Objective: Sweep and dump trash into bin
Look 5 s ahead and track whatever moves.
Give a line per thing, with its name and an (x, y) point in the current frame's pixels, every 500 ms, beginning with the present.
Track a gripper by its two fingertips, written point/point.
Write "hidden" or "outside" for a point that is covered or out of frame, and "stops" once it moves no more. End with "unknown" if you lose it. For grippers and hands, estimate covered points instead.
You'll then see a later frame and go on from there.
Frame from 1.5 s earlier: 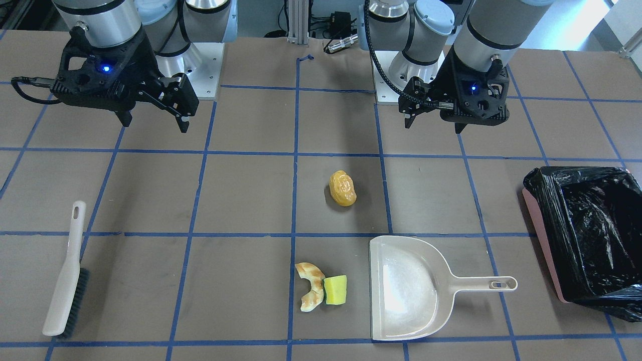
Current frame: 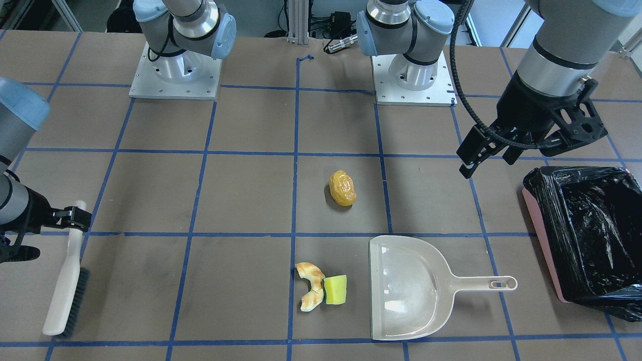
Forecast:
white hand brush: (68, 278) (68, 278) (68, 278) (68, 278) (68, 278) (78, 277) (99, 274) (139, 268) (195, 258) (231, 254) (264, 252)
robot's left gripper: (503, 164)/(464, 177) (503, 170)/(486, 201) (510, 186)/(505, 224) (506, 232)/(514, 276) (481, 248)/(490, 290) (472, 255)/(480, 295) (472, 260)/(480, 300) (472, 262)/(478, 300) (472, 276)/(475, 290) (479, 279)/(482, 294) (462, 277)/(465, 292)
robot's right gripper: (85, 227)/(40, 228) (98, 224)/(58, 226) (98, 220)/(65, 222) (93, 224)/(61, 225) (86, 227)/(70, 228) (83, 227)/(71, 228) (85, 227)/(73, 227) (156, 215)/(143, 214) (248, 204)/(238, 200) (283, 203)/(273, 199) (290, 202)/(281, 198)

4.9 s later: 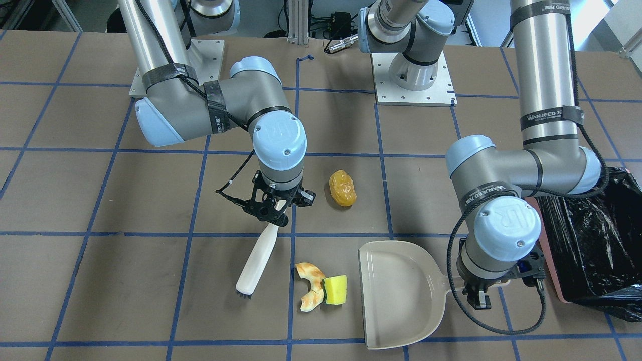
white hand brush: (261, 251) (282, 257) (304, 263) (336, 276) (356, 286) (336, 278) (284, 248) (263, 221) (271, 197) (279, 174) (299, 172)
white dustpan: (413, 293) (408, 292) (402, 291) (400, 291) (400, 291) (400, 290) (402, 284) (402, 264) (401, 230) (400, 197) (399, 188)
curved croissant: (311, 286) (316, 290) (322, 295) (357, 306) (387, 316) (386, 314) (387, 308) (388, 287) (388, 252) (387, 218) (388, 208)
yellow-green sponge: (335, 290) (340, 292) (345, 293) (375, 297) (401, 300) (402, 299) (404, 293) (405, 273) (404, 239) (403, 206) (403, 197)
robot's left gripper: (465, 278)/(469, 292) (453, 274)/(456, 289) (451, 276)/(454, 290) (450, 276)/(454, 291) (450, 276)/(453, 291) (449, 277)/(453, 291) (451, 275)/(454, 290) (464, 255)/(467, 269) (457, 214)/(459, 226) (448, 181)/(450, 193) (445, 174)/(448, 185)
robot's right gripper: (290, 202)/(280, 198) (295, 203)/(285, 199) (318, 210)/(308, 207) (351, 227)/(340, 227) (360, 232)/(349, 234) (342, 226)/(331, 227) (295, 193)/(283, 192) (273, 156)/(262, 153) (275, 132)/(266, 128) (300, 126)/(291, 122) (331, 131)/(323, 128)

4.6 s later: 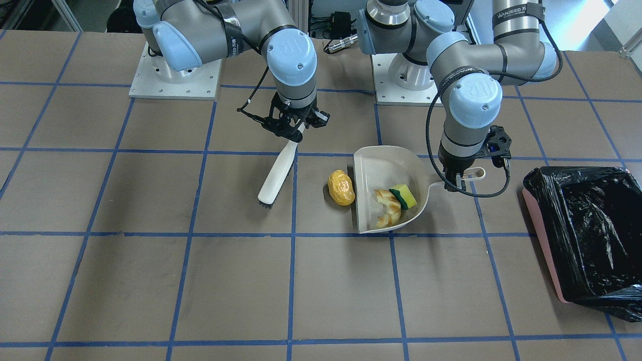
white hand brush: (281, 166) (307, 174) (333, 181) (351, 187) (360, 191) (351, 194) (322, 198) (293, 202) (176, 236) (125, 252) (89, 264)
white dustpan: (399, 188) (399, 188) (398, 189) (398, 190) (398, 190) (398, 190) (396, 191) (395, 192) (404, 196) (461, 198) (528, 200)
yellow-brown potato: (341, 188) (351, 192) (362, 196) (371, 200) (378, 203) (380, 205) (375, 206) (370, 207) (379, 213) (438, 214) (508, 214)
curved croissant: (387, 208) (388, 208) (389, 208) (391, 209) (396, 210) (397, 211) (394, 211) (391, 212) (402, 218) (463, 223) (534, 226)
yellow-green sponge: (402, 197) (403, 197) (405, 198) (407, 198) (410, 198) (410, 198) (407, 198) (404, 199) (414, 202) (474, 204) (543, 205)
robot's left gripper: (446, 176)/(448, 188) (445, 175)/(447, 185) (444, 177)/(447, 188) (445, 178)/(447, 189) (444, 178)/(447, 189) (443, 179)/(446, 190) (444, 179)/(446, 190) (441, 181)/(443, 192) (451, 183)/(454, 196) (495, 192)/(501, 205) (582, 193)/(590, 207)
robot's right gripper: (308, 124)/(299, 121) (337, 136)/(329, 133) (349, 144)/(340, 142) (369, 148)/(360, 148) (377, 153)/(367, 153) (363, 157)/(353, 158) (349, 158)/(339, 159) (299, 158)/(288, 159) (199, 179)/(186, 179) (121, 204)/(108, 203) (99, 217)/(87, 217)

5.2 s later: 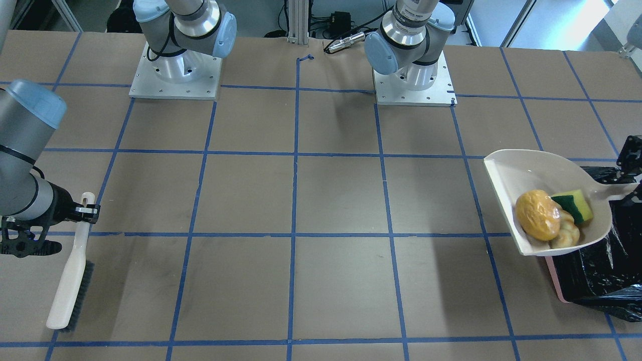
white hand brush: (73, 270) (74, 268) (75, 267) (77, 264) (80, 260) stops
white dustpan: (556, 201) (585, 208) (614, 216) (632, 226) (637, 238) hidden hidden hidden (626, 288) (598, 289) (547, 292)
yellow-brown potato: (538, 215) (575, 221) (613, 228) (625, 227) (608, 218) (590, 213) (572, 209) stops
curved croissant: (564, 228) hidden hidden hidden hidden hidden (595, 252) (592, 251) (588, 249) hidden hidden
yellow-green sponge: (573, 206) hidden hidden hidden hidden hidden (620, 238) (618, 239) (616, 242) hidden hidden
robot's left gripper: (612, 193)/(620, 206) outside outside outside outside outside outside outside outside outside outside
robot's right gripper: (95, 219)/(83, 218) (92, 218)/(80, 218) (94, 217)/(82, 216) (96, 216)/(75, 215) (95, 218)/(53, 215) (56, 210)/(3, 206) (101, 145)/(44, 137) (153, 130)/(97, 122) (163, 131)/(110, 125) (162, 134)/(107, 129) (162, 139)/(107, 134)

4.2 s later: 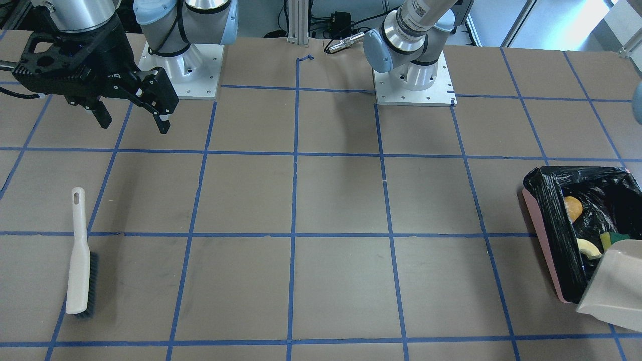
white dustpan: (626, 288) (575, 290) (524, 293) (484, 297) (448, 302) (419, 304) (416, 297) (416, 291) (416, 288) stops
robot's left gripper: outside outside (617, 296)/(623, 313) (526, 284)/(531, 301) (482, 292)/(486, 308) (472, 295)/(475, 311) (470, 293)/(473, 308) (468, 286)/(469, 301) stops

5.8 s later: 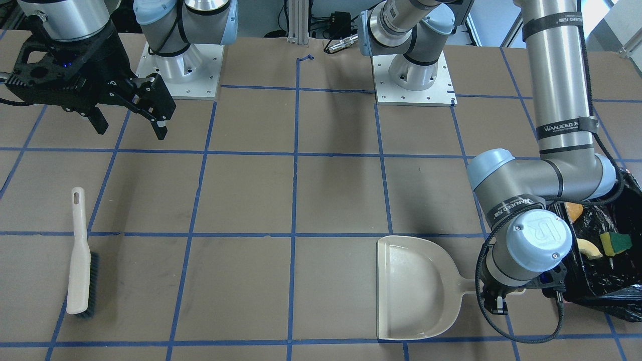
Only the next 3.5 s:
robot's left gripper: (481, 282)/(483, 297) (490, 269)/(494, 303) (523, 263)/(513, 301) (564, 227)/(530, 259) (500, 201)/(460, 218) (476, 189)/(434, 199) (482, 152)/(433, 152) (480, 147)/(432, 146)

